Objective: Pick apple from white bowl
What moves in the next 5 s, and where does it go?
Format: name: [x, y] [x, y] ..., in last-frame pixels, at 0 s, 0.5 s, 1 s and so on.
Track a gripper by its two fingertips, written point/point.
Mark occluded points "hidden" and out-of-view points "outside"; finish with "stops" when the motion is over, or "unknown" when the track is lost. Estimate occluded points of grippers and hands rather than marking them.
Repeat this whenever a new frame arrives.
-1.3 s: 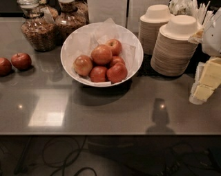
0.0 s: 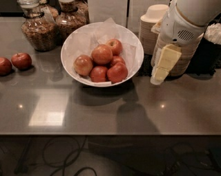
robot gripper: [155, 82]/[152, 31] [149, 80]/[147, 29] [139, 78]/[140, 28] [124, 71]/[124, 24] [112, 69]/[112, 25] [109, 71]/[104, 30] [108, 73]/[103, 34] [106, 73]/[100, 39] [100, 68]/[96, 46] [99, 65]/[96, 47] [99, 64]/[95, 47]

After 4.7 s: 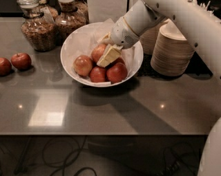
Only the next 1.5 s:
red apple: [102, 54] [103, 53] [105, 51] [107, 42]
robot gripper: [99, 65]/[96, 47] [100, 64]/[95, 46] [103, 61]/[96, 43] [106, 56]/[98, 33]

